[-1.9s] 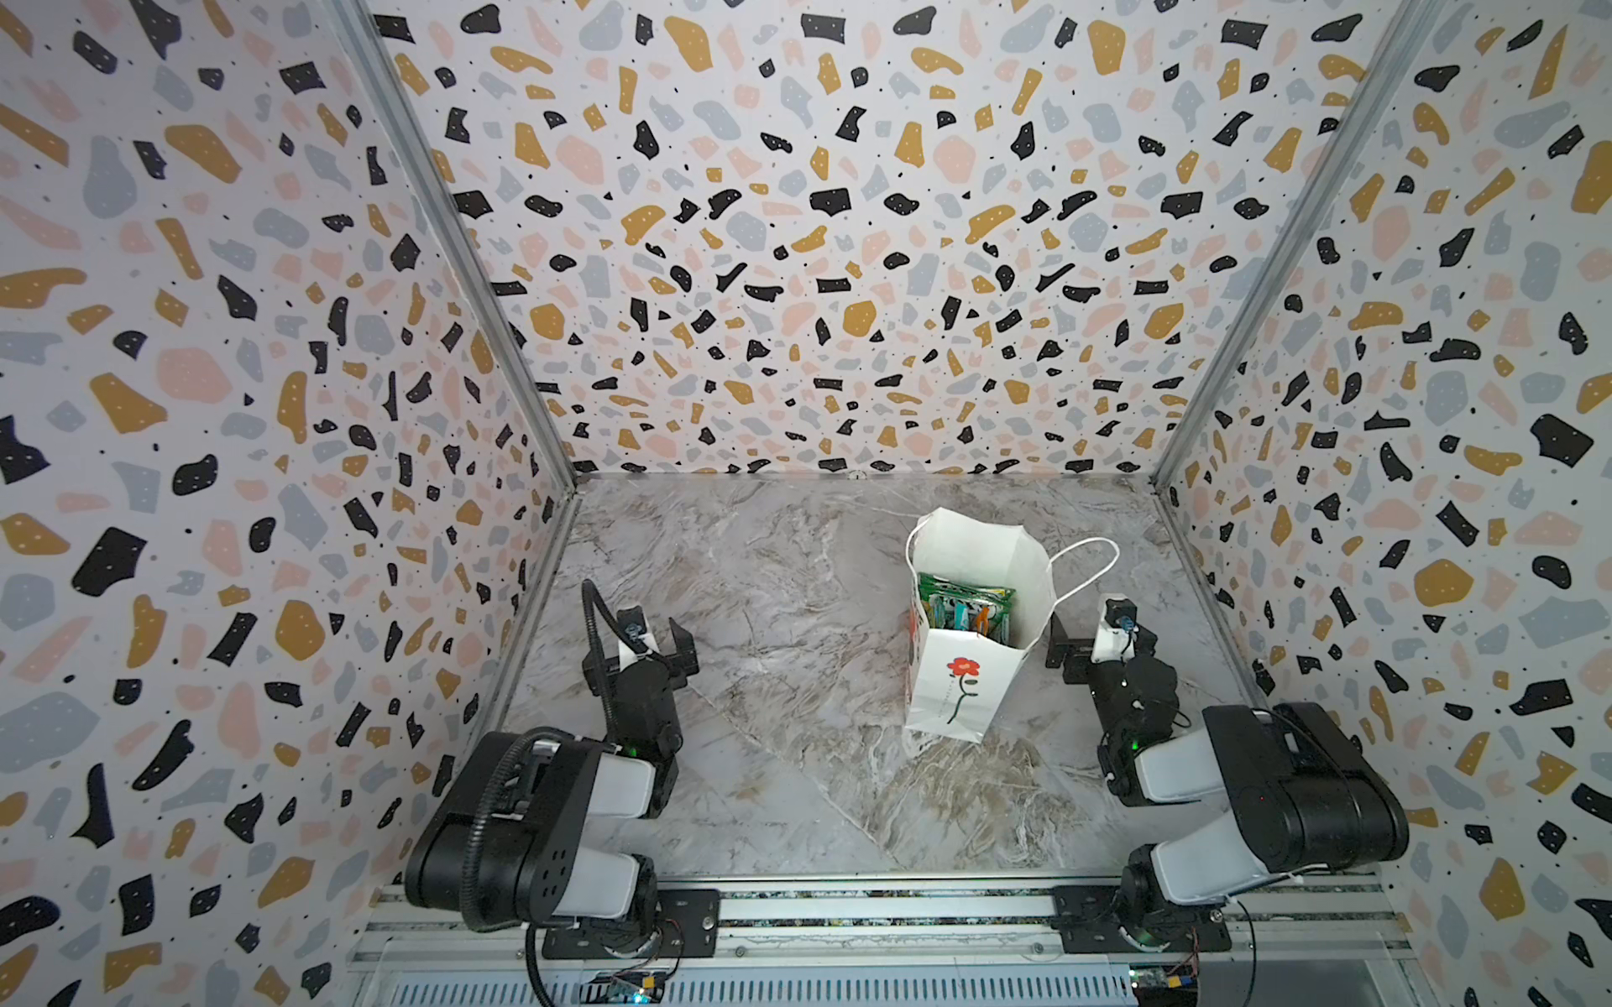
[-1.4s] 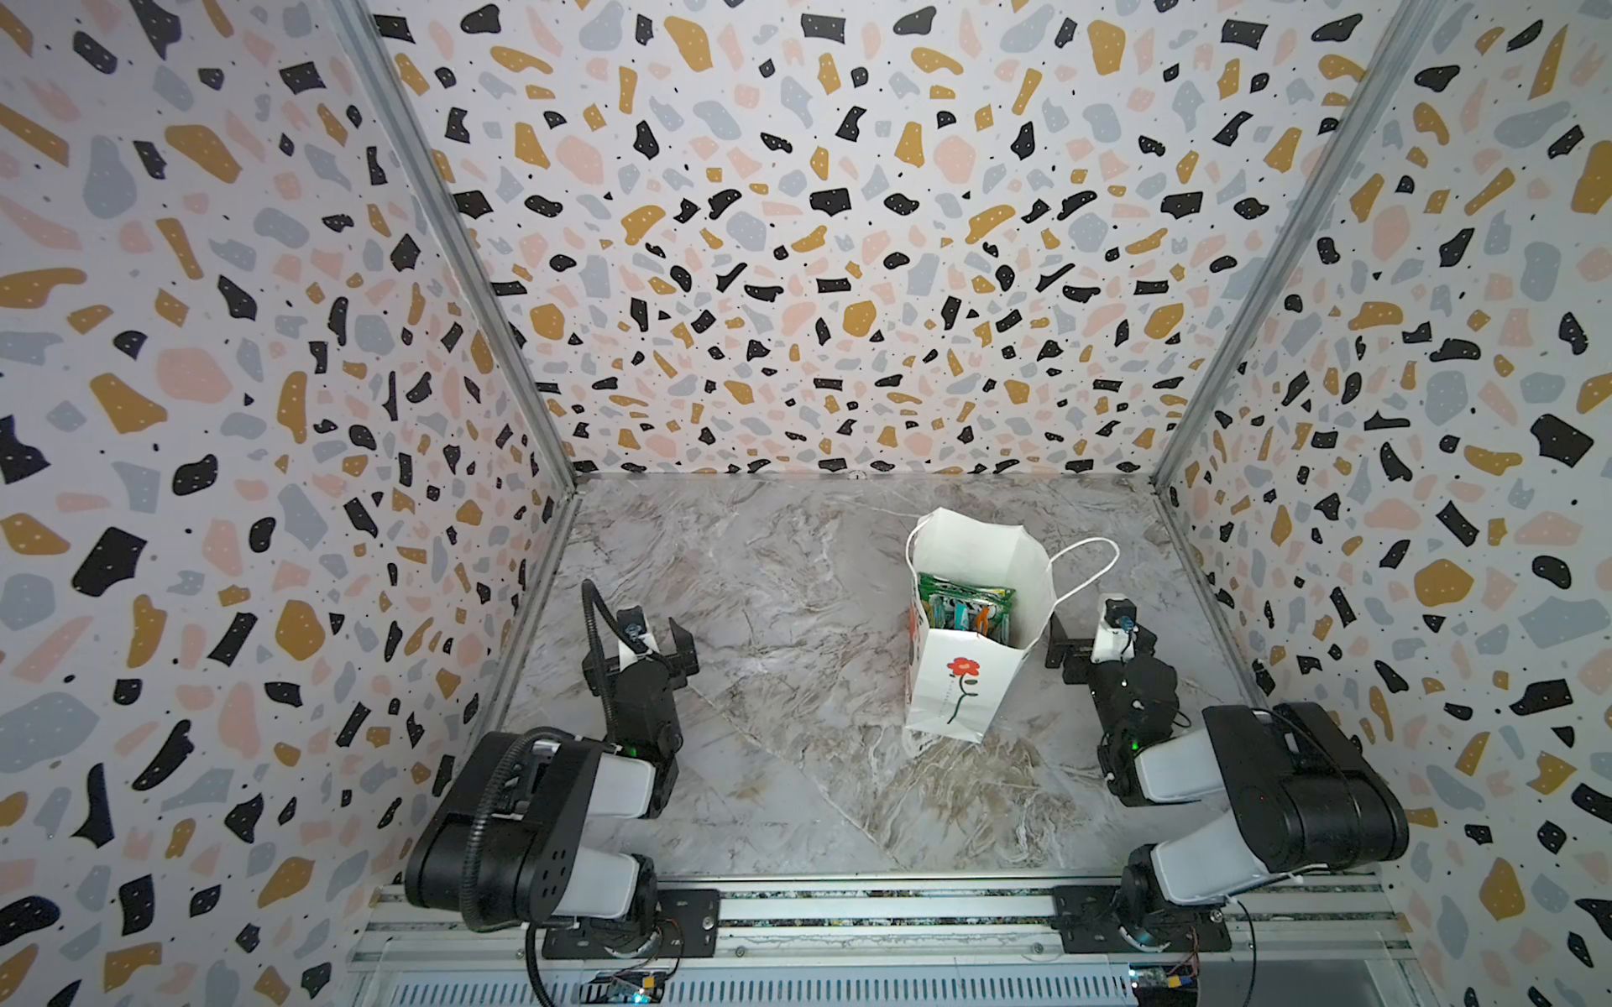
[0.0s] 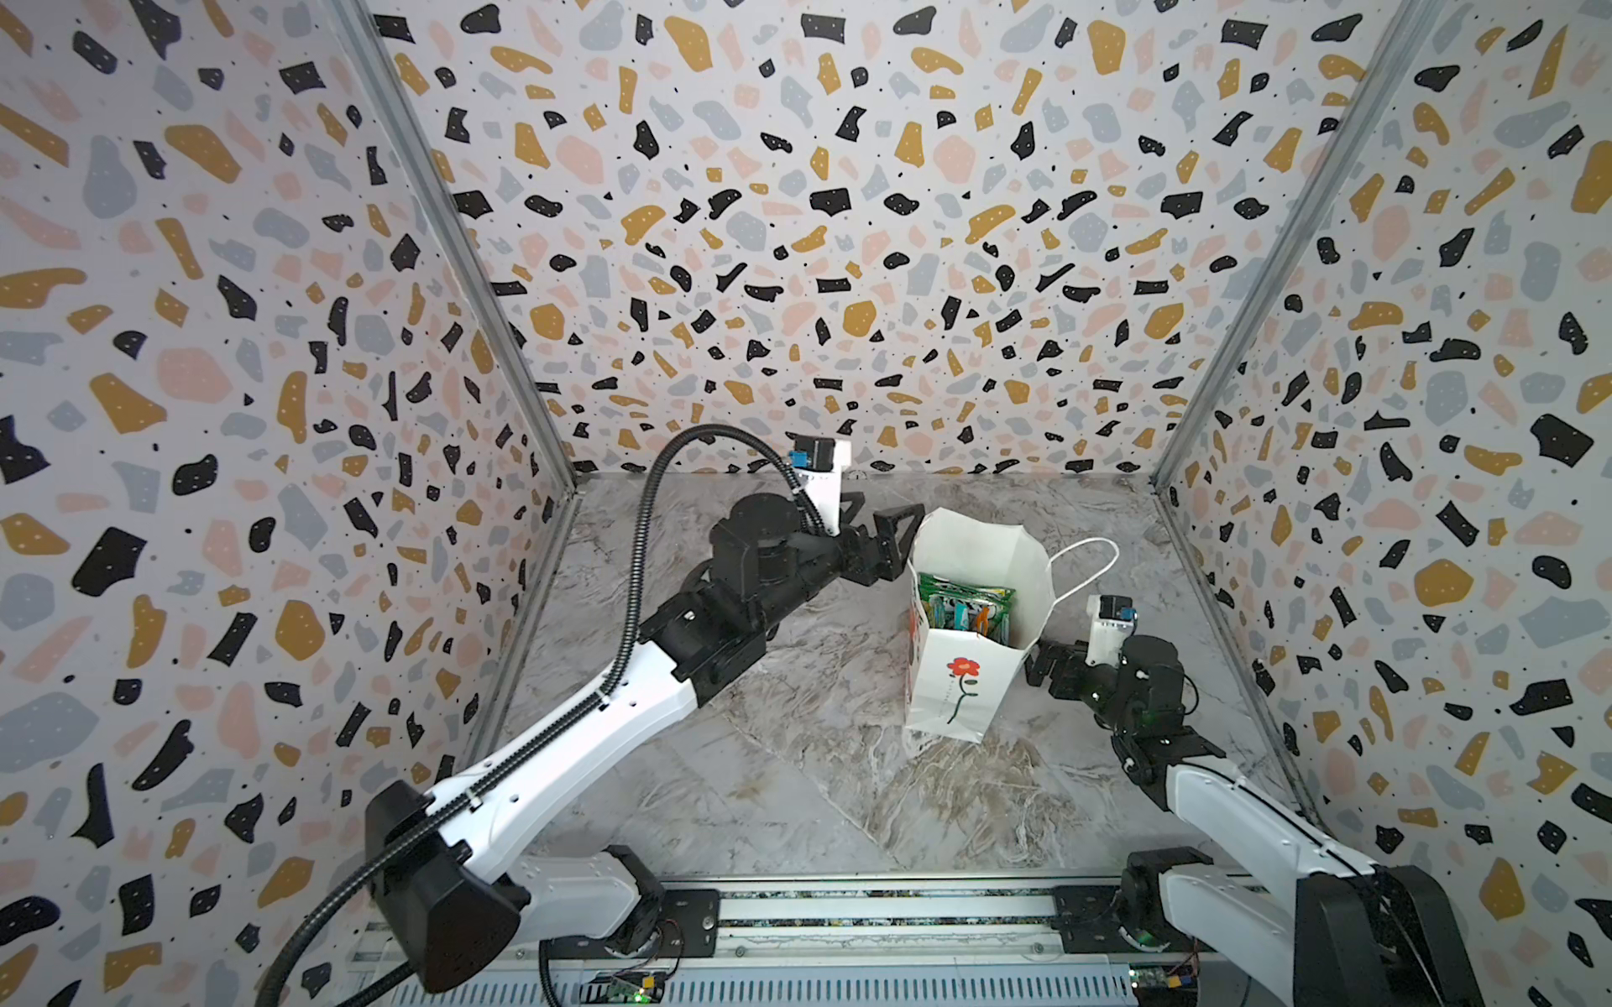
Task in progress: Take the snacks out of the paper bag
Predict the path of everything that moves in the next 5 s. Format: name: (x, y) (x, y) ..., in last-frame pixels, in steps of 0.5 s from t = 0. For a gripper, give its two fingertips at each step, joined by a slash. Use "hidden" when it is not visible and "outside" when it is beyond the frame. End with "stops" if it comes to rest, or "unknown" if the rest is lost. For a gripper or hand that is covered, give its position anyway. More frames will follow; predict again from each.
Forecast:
white paper bag with flower print: (975, 624) (975, 624) (975, 624) (947, 622) (897, 604) (869, 589) (852, 583) (869, 610) (871, 616) (871, 624) (869, 633)
green and yellow snack packet: (967, 599) (967, 599) (967, 599) (947, 599) (908, 587) (882, 577) (867, 574) (886, 596) stops
green and yellow snack packet: (962, 609) (962, 609) (962, 609) (940, 607) (900, 595) (874, 584) (859, 582) (881, 604) stops
robot's left gripper: (863, 497)/(919, 510) (908, 507)/(944, 520) (932, 514)/(933, 514) (904, 504)/(904, 505) (878, 463)/(879, 463) (887, 455)/(887, 455) (890, 471)/(890, 471) (917, 503)/(917, 503) (927, 512)/(928, 512) (927, 526)/(927, 526) (916, 536)/(917, 537)
robot's right gripper: (1024, 636)/(1074, 641) (1018, 640)/(1067, 645) (1016, 643)/(1065, 649) (986, 662)/(1033, 664) (911, 670)/(950, 663) (867, 653)/(901, 647) (862, 649)/(897, 644) (952, 636)/(999, 643) (1031, 611)/(1087, 627) (946, 628)/(989, 600) (878, 675)/(921, 640)

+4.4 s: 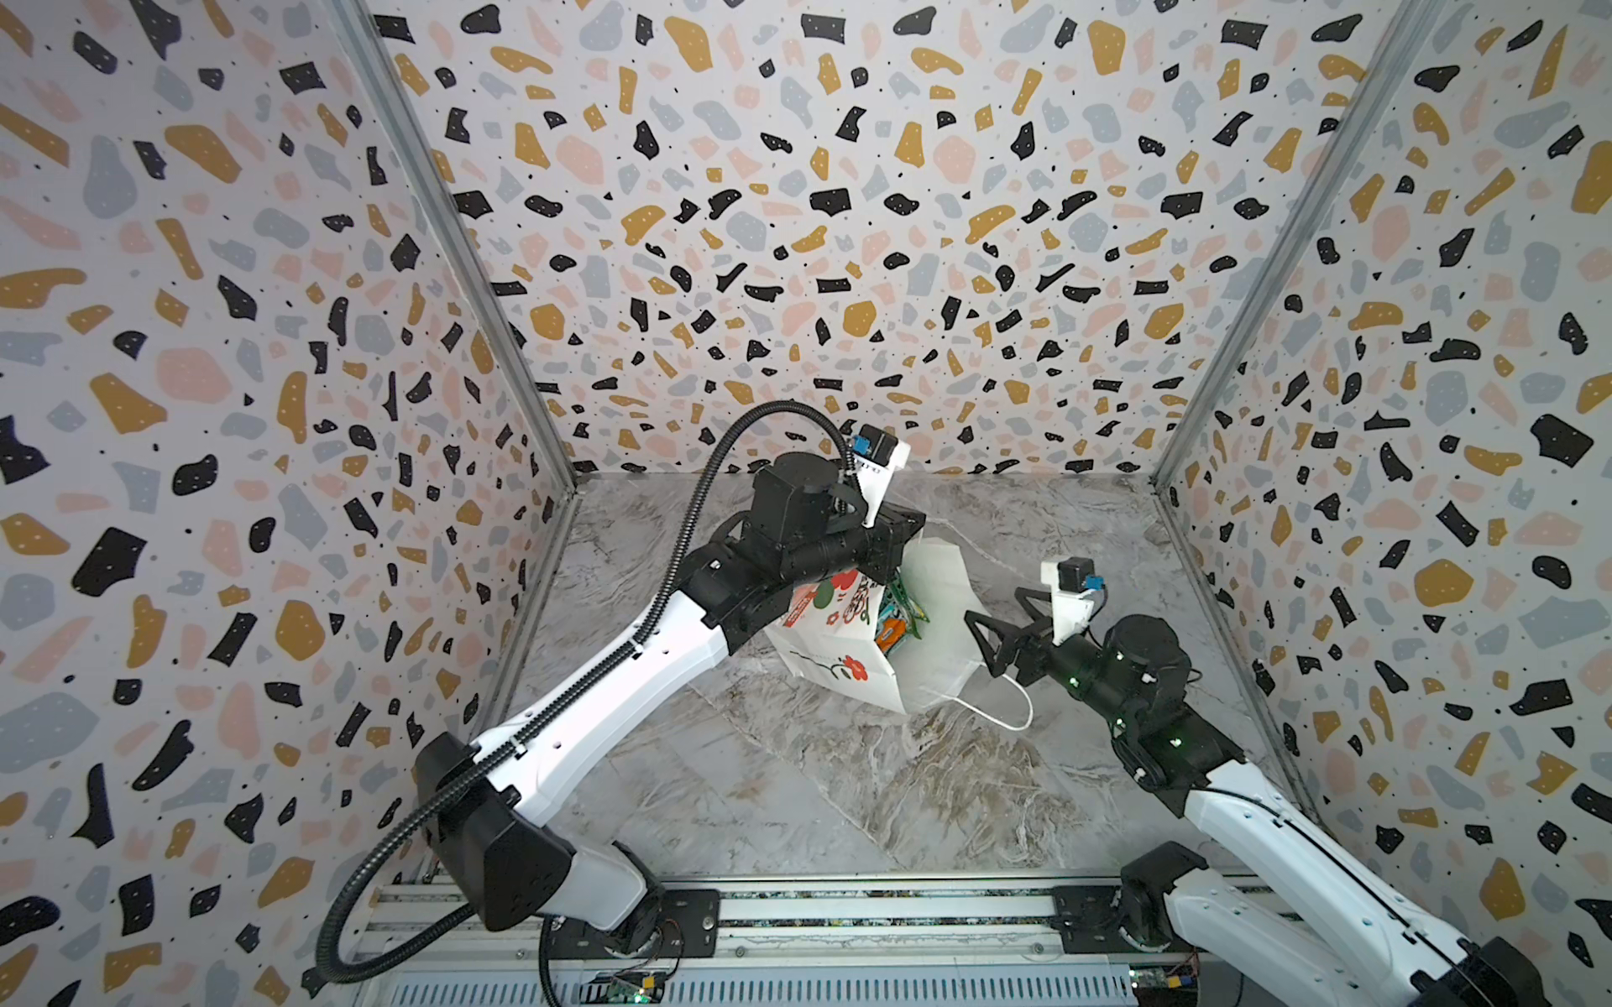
green and yellow snack packet: (889, 604) (887, 607) (885, 607) (884, 606) (884, 604) (884, 607) (884, 607) (885, 607) (887, 608) (899, 608) (937, 600)
robot's left gripper: (927, 522)/(928, 522) (919, 533)/(919, 533) (906, 546)/(906, 547) (888, 550)/(889, 550) (896, 553)/(896, 554) (904, 559)/(904, 559) (907, 562)/(908, 562) (908, 562)/(908, 562) (905, 559)/(906, 559) stops
robot's right gripper: (970, 617)/(1015, 595) (885, 666)/(928, 633) (856, 691)/(898, 652) (881, 658)/(923, 632) (894, 652)/(922, 633) (888, 656)/(912, 638) (896, 627)/(913, 617) (900, 627)/(908, 623) (901, 627)/(902, 627) (914, 630)/(915, 630) (940, 625)/(941, 624)

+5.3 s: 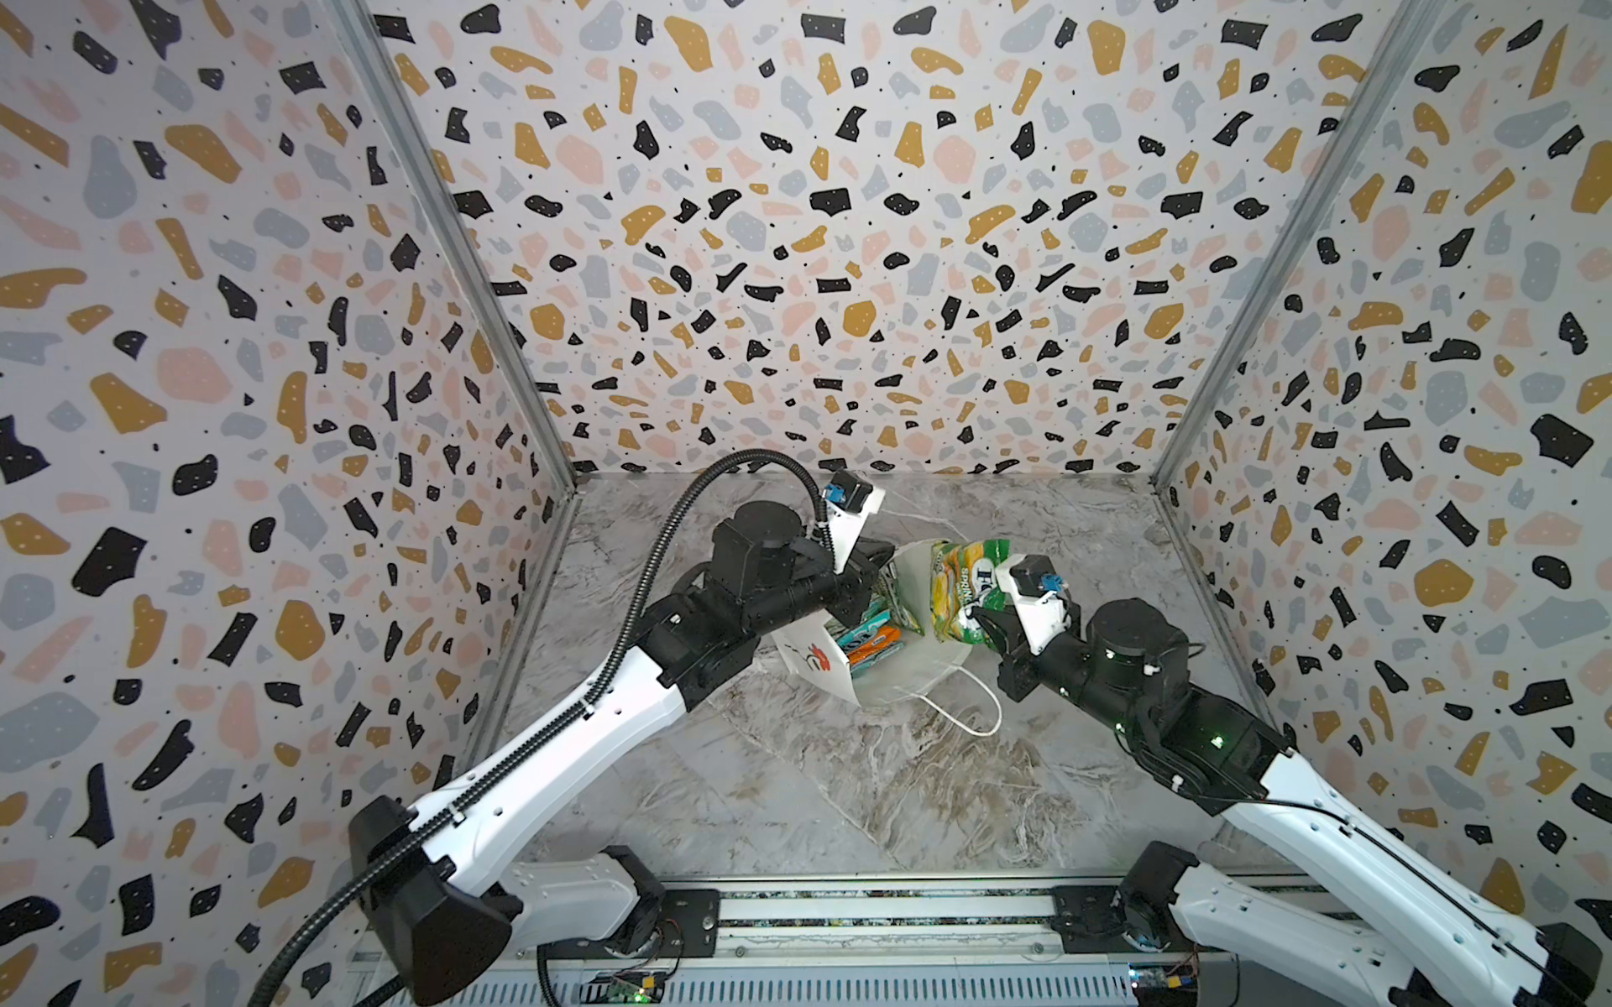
green and yellow snack packet: (970, 589) (1083, 566) (1058, 585) (1034, 583) (1014, 576) (1008, 570) stops
robot's right gripper: (974, 610)/(975, 610) (1069, 572)/(1070, 572) (1052, 590)/(1052, 590) (999, 560)/(999, 560) (1019, 570)/(1020, 570) (1026, 577)/(1029, 577) (1022, 574)/(1053, 579) (1036, 541)/(1069, 537) (958, 598)/(982, 570) (903, 671)/(923, 641) (898, 666)/(924, 641)

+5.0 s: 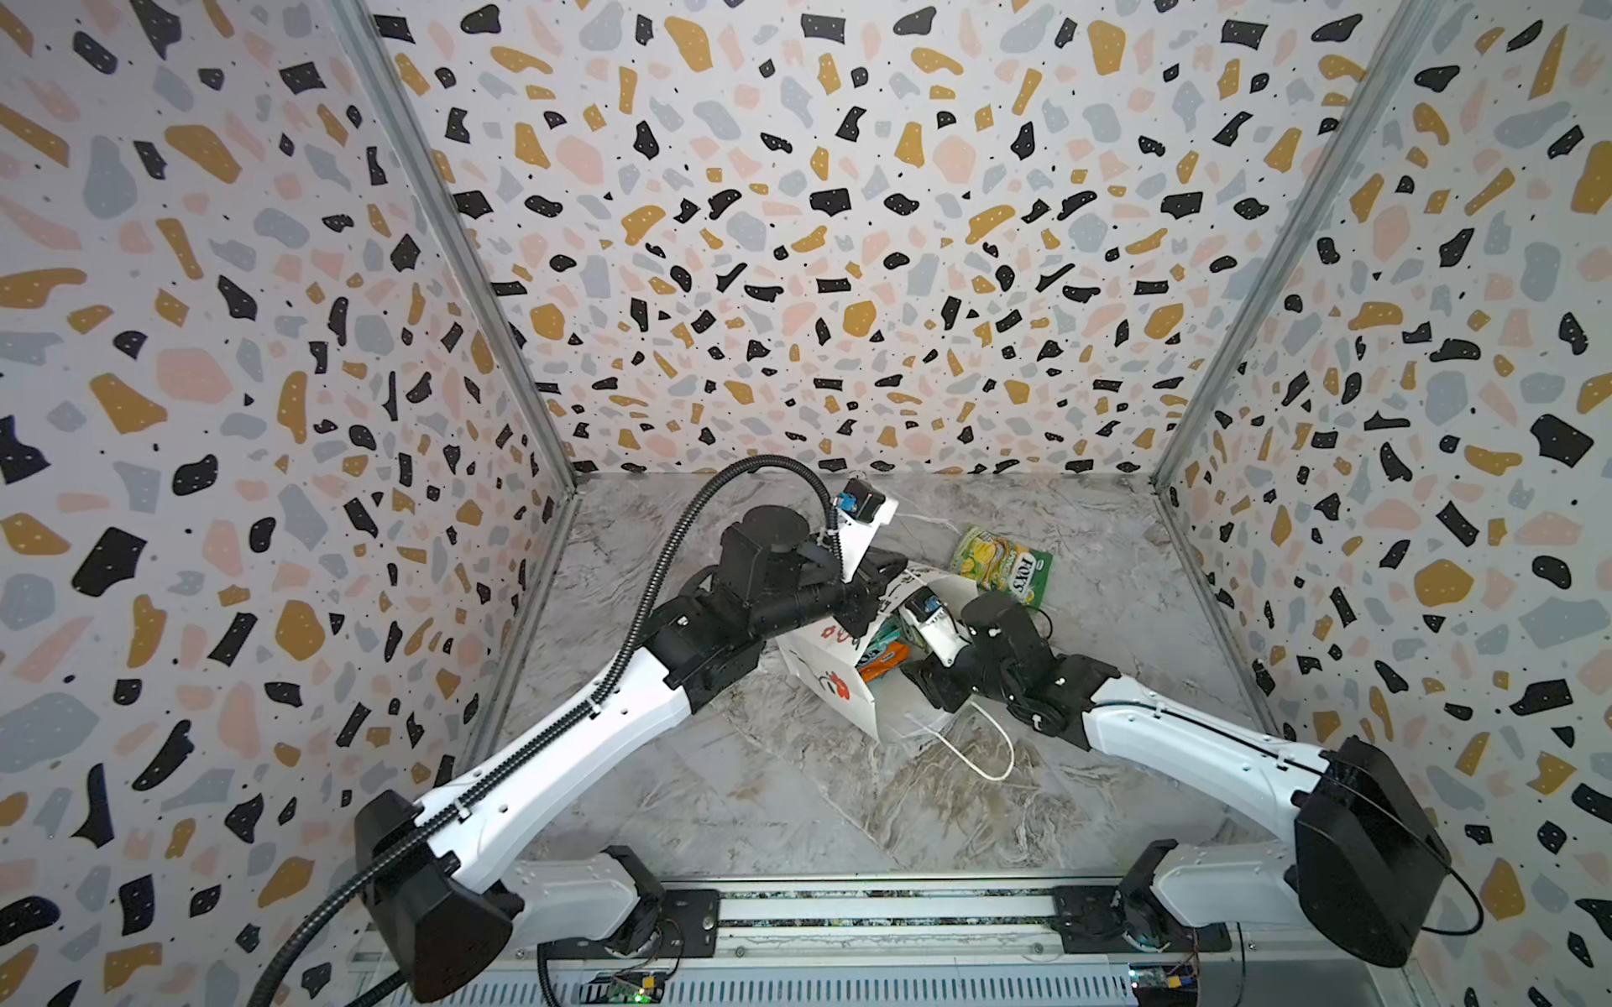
green and yellow snack packet: (889, 622) (889, 622) (890, 622) (893, 619) (901, 613) (924, 603) (969, 580) (1032, 559) (1110, 557) (1105, 584) (1098, 590)
robot's right gripper: (898, 667)/(924, 641) (909, 641)/(931, 627) (905, 629)/(925, 620) (913, 624)/(916, 622) (916, 627)/(917, 627) (936, 633)/(936, 632) (973, 617)/(974, 616) (1039, 592)/(1040, 591) (1112, 580)/(1113, 580) stops

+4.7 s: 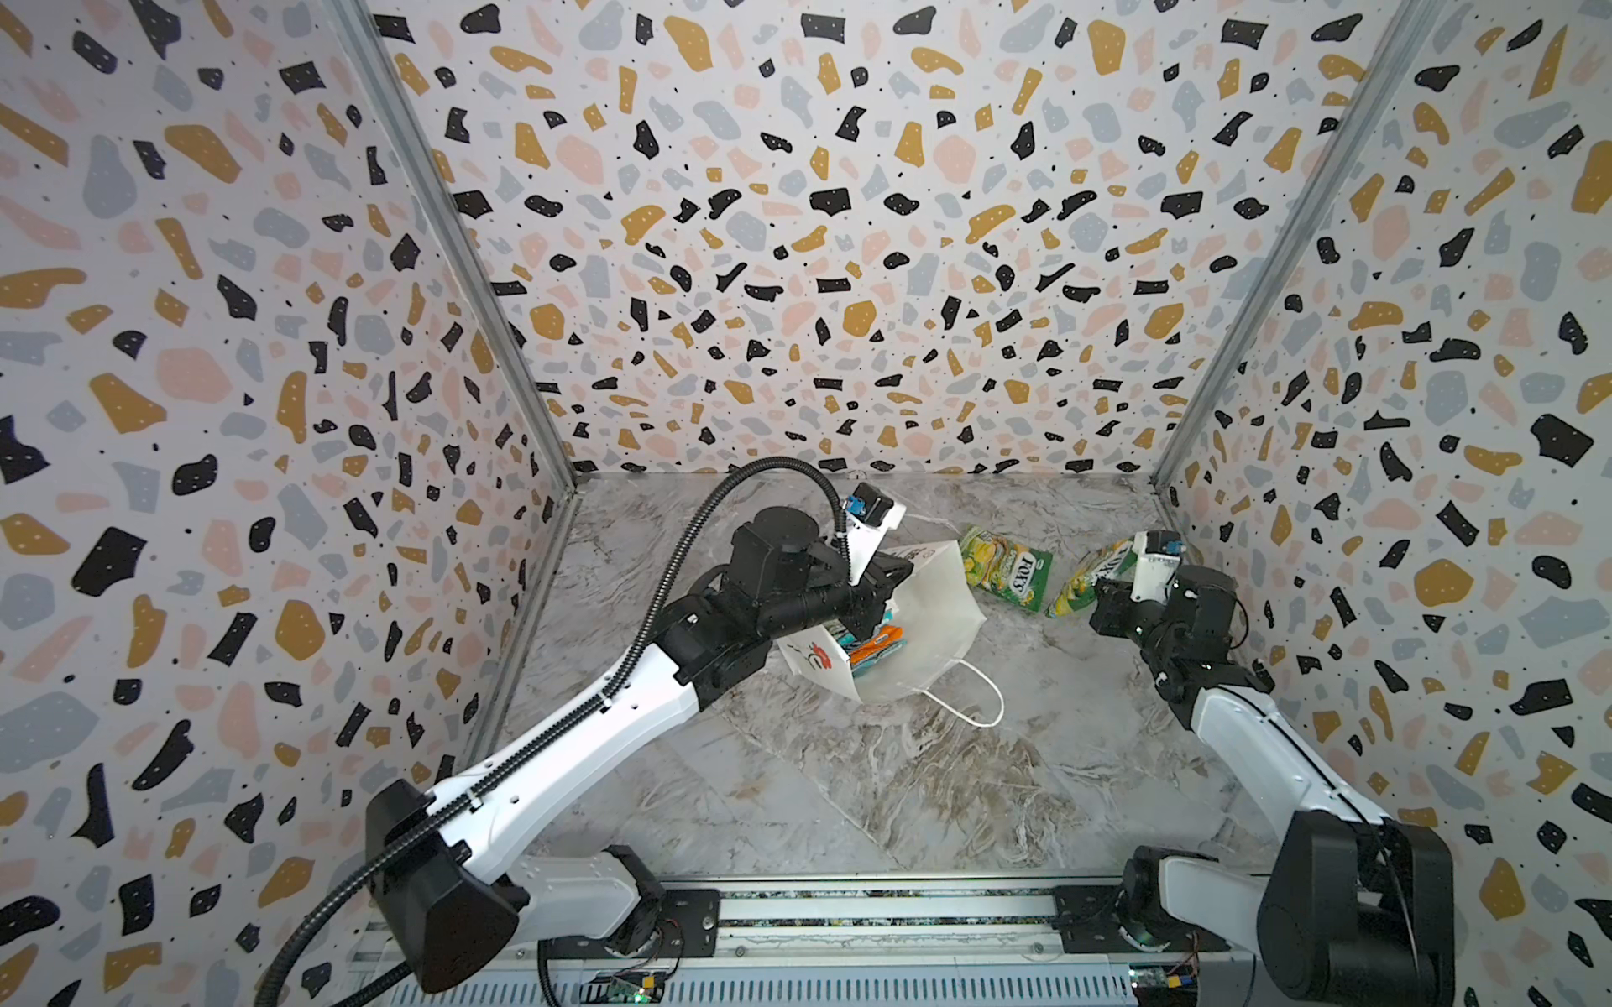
white paper bag with flower print: (871, 619) (871, 619) (871, 619) (876, 629) (880, 639) stops
robot's right gripper: (1102, 580)/(1102, 580) (1111, 597)/(1112, 597) (1119, 612)/(1122, 613) (1119, 598)/(1155, 611) (1048, 568)/(1083, 564) (956, 633)/(980, 606) (908, 690)/(927, 658) (899, 707)/(919, 680) (883, 681)/(905, 664) (870, 649)/(886, 646) (870, 631)/(884, 634)

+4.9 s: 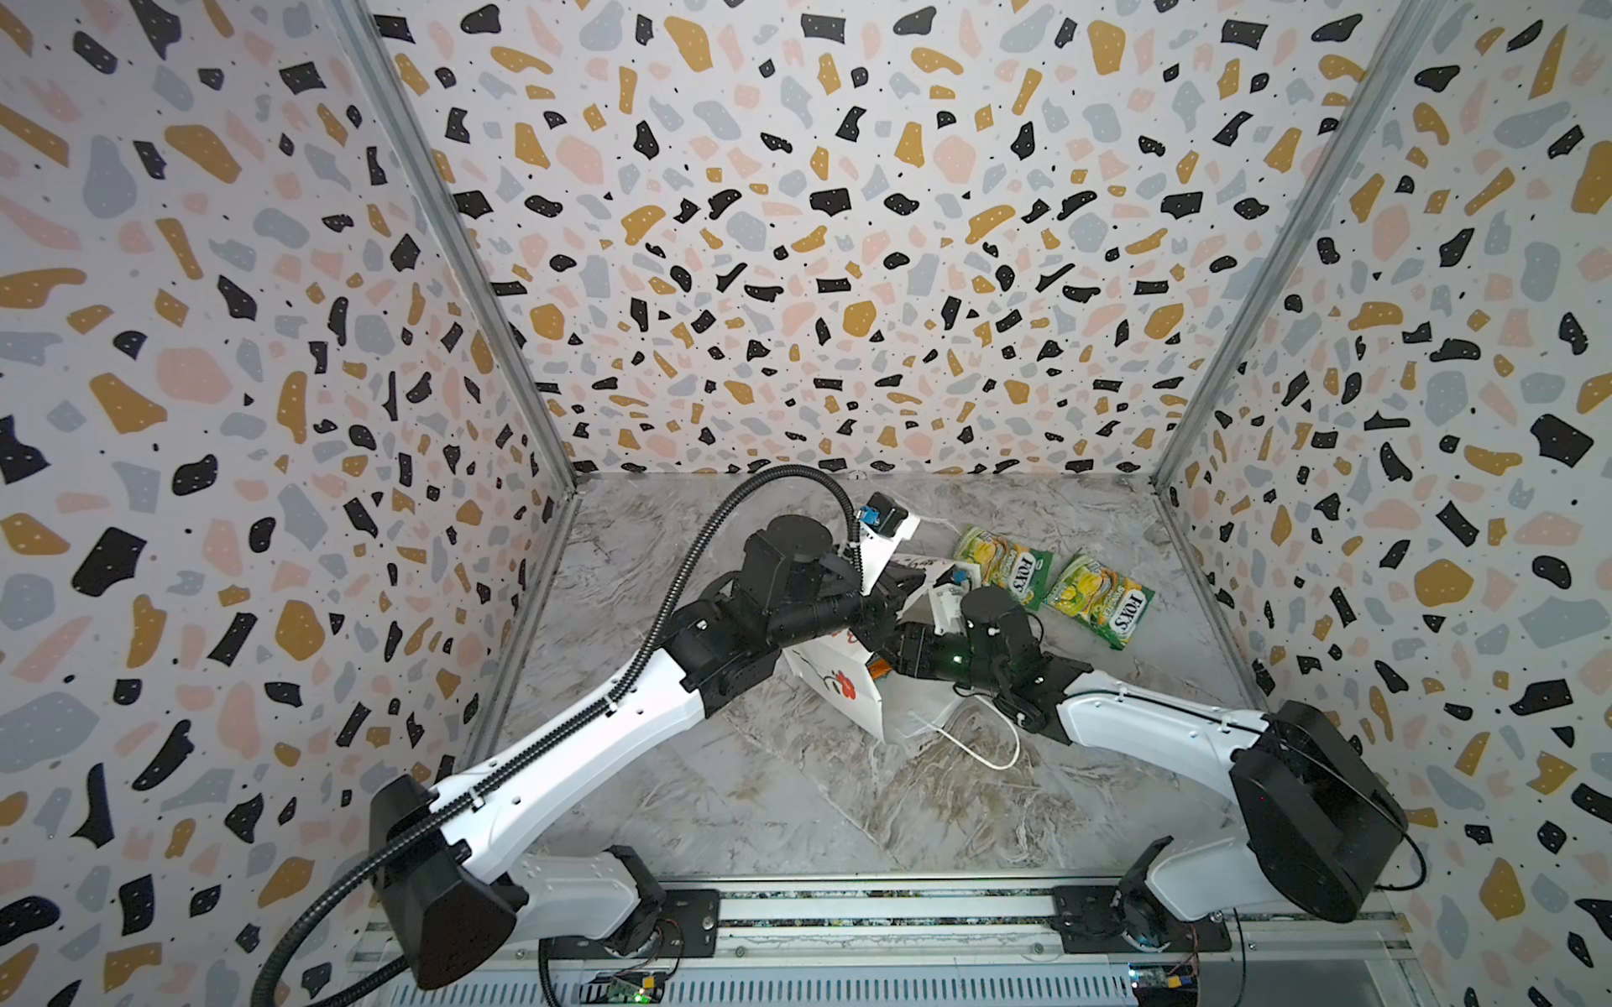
robot's left gripper: (925, 581)/(926, 582) (926, 582)/(926, 582) (925, 582)/(926, 582) (925, 585)/(925, 585) (925, 585)/(925, 585) (926, 586)/(926, 587) (936, 595)/(936, 596) (953, 617)/(953, 618) stops

